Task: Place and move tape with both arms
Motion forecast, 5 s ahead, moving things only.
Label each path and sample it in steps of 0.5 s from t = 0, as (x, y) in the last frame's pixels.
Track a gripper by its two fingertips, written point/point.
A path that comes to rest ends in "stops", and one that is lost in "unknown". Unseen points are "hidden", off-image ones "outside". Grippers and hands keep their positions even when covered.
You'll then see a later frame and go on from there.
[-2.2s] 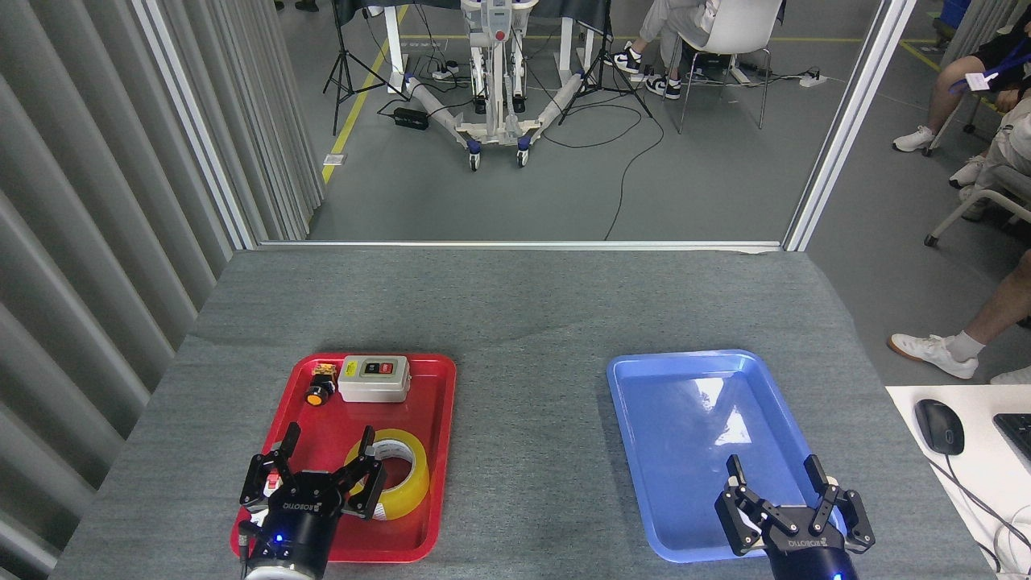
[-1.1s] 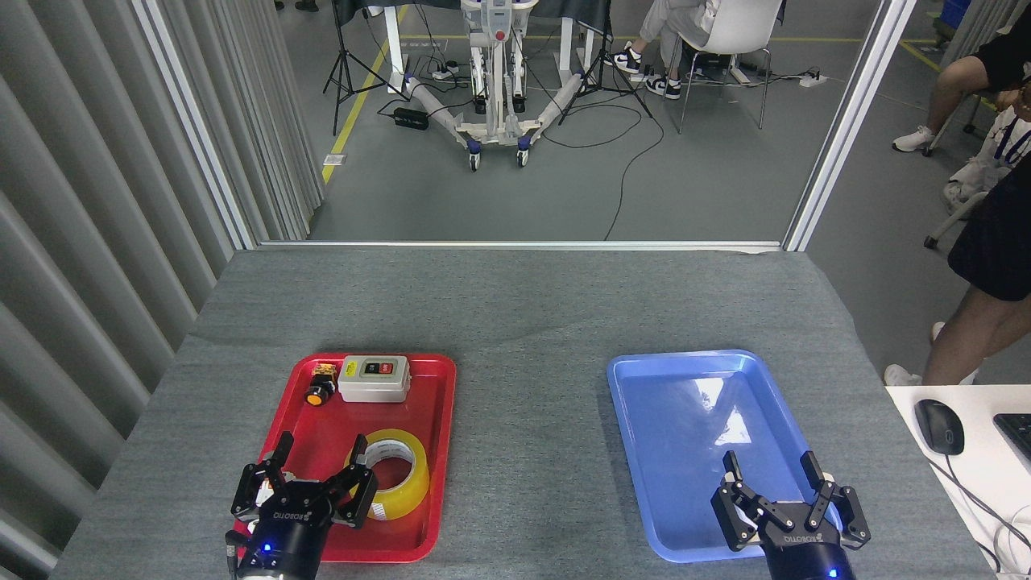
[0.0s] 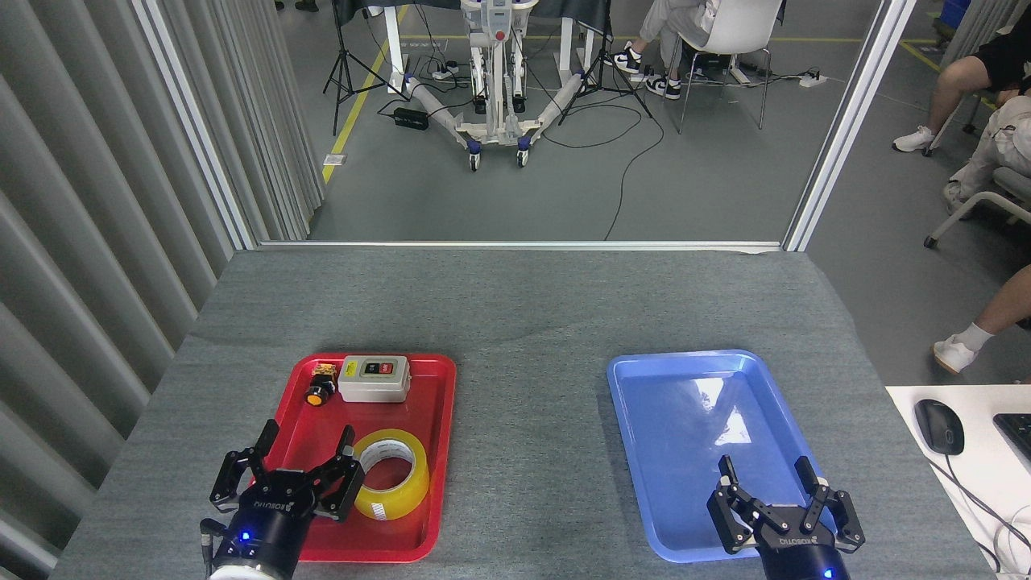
yellow tape roll: (387, 474) (387, 474) (387, 474) (387, 474) (387, 474) (387, 474) (391, 473) (397, 472) (397, 469) (399, 424) (457, 389)
robot's left gripper: (277, 419)/(346, 424) (284, 431)/(352, 435) (327, 430)/(390, 436) (337, 430)/(396, 437) (304, 457)/(365, 464) (318, 462)/(378, 471) (327, 454)/(386, 464) (362, 451)/(390, 456) (361, 453)/(372, 455) (354, 417)/(354, 417) (417, 358)/(417, 358)

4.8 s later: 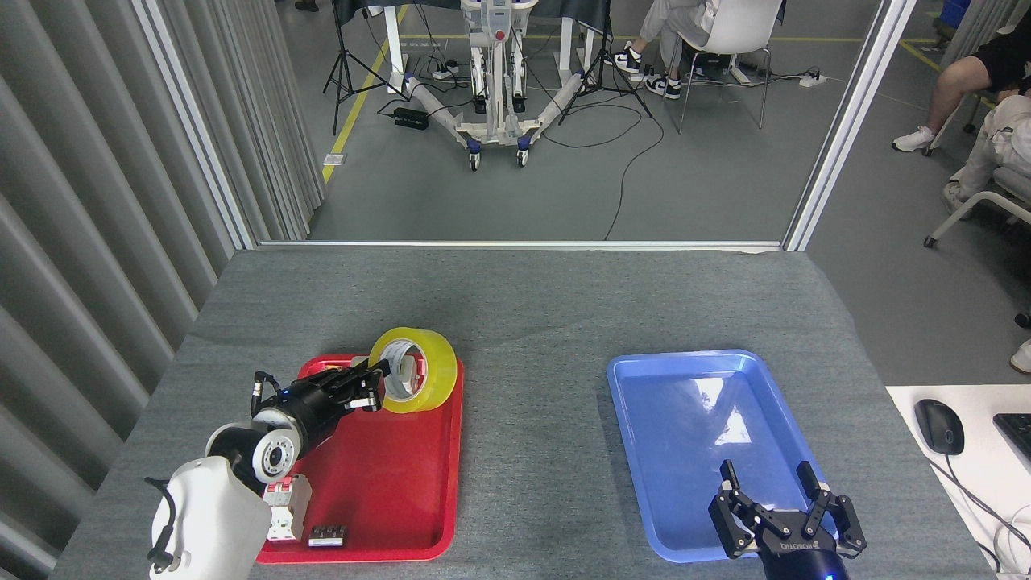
yellow tape roll: (412, 371) (523, 415) (560, 481) (575, 512) (577, 523) (574, 524) (574, 525) (572, 527) (567, 527) (559, 527) (551, 530)
robot's left gripper: (385, 360)/(385, 360) (500, 414)/(500, 414) (534, 477)/(534, 477) (549, 497)/(549, 497) (551, 507)/(551, 507) (548, 506)/(548, 506) (547, 509)/(547, 509) (547, 509)/(547, 509) (543, 509)/(543, 509) (537, 508)/(537, 508) (501, 505)/(524, 522)
robot's right gripper: (798, 463)/(727, 464) (802, 473)/(731, 475) (832, 471)/(760, 488) (780, 456)/(721, 501) (660, 468)/(631, 544) (636, 445)/(612, 525) (605, 446)/(587, 522) (584, 474)/(575, 513) (576, 481)/(572, 500) (565, 489)/(563, 495) (561, 492)/(560, 498)

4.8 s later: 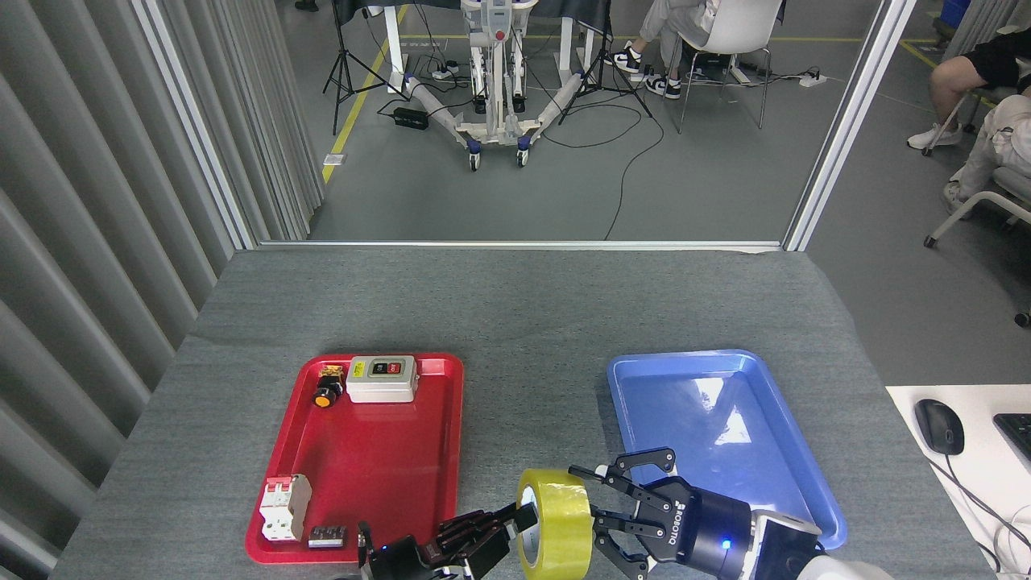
yellow tape roll: (554, 528) (546, 533) (540, 537) (550, 524) (656, 440) (752, 415) (748, 437) (722, 438) (715, 438) stops
robot's left gripper: (520, 503)/(534, 512) (488, 498)/(511, 513) (426, 478)/(449, 487) (330, 396)/(370, 415) (317, 388)/(390, 399) (326, 421)/(397, 438) (299, 438)/(371, 450) (302, 452)/(368, 472) (269, 457)/(337, 464) (220, 464)/(287, 464) (172, 463)/(238, 458)
robot's right gripper: (562, 489)/(561, 495) (560, 498)/(559, 503) (559, 501)/(559, 501) (565, 496)/(565, 496) (704, 385)/(704, 385) (807, 420)/(807, 420) (779, 435)/(779, 435) (758, 436)/(758, 436) (757, 441)/(737, 437) (775, 445)/(730, 438) (784, 401)/(726, 400)

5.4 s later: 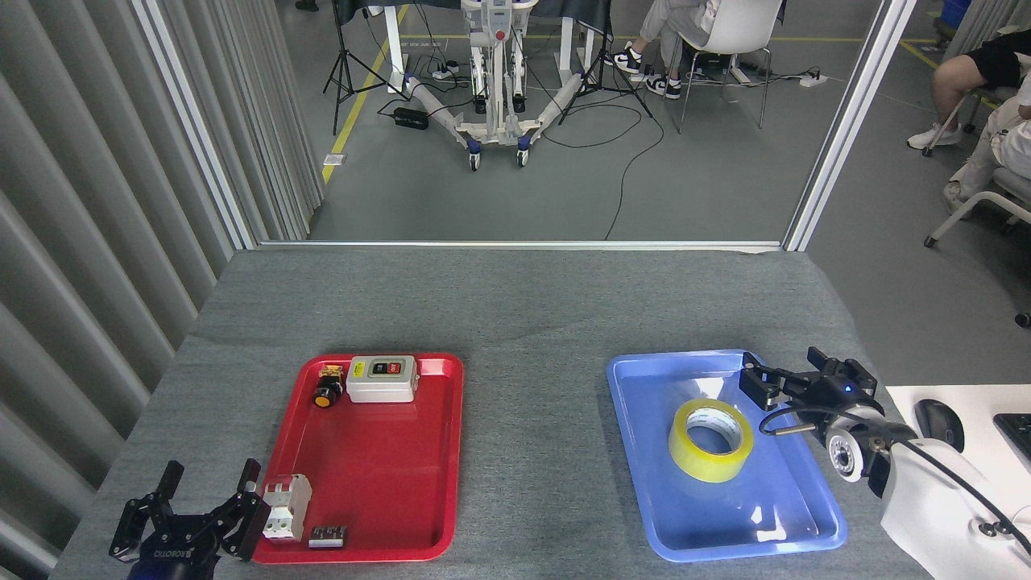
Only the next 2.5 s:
robot's left gripper: (179, 457)/(251, 456) (214, 456)/(286, 462) (215, 454)/(287, 460) (212, 453)/(284, 459) (206, 454)/(279, 459) (199, 454)/(272, 458)
robot's right gripper: (808, 353)/(749, 359) (838, 380)/(772, 386) (870, 462)/(796, 460) (862, 492)/(787, 488) (855, 492)/(780, 489) (863, 499)/(786, 496)

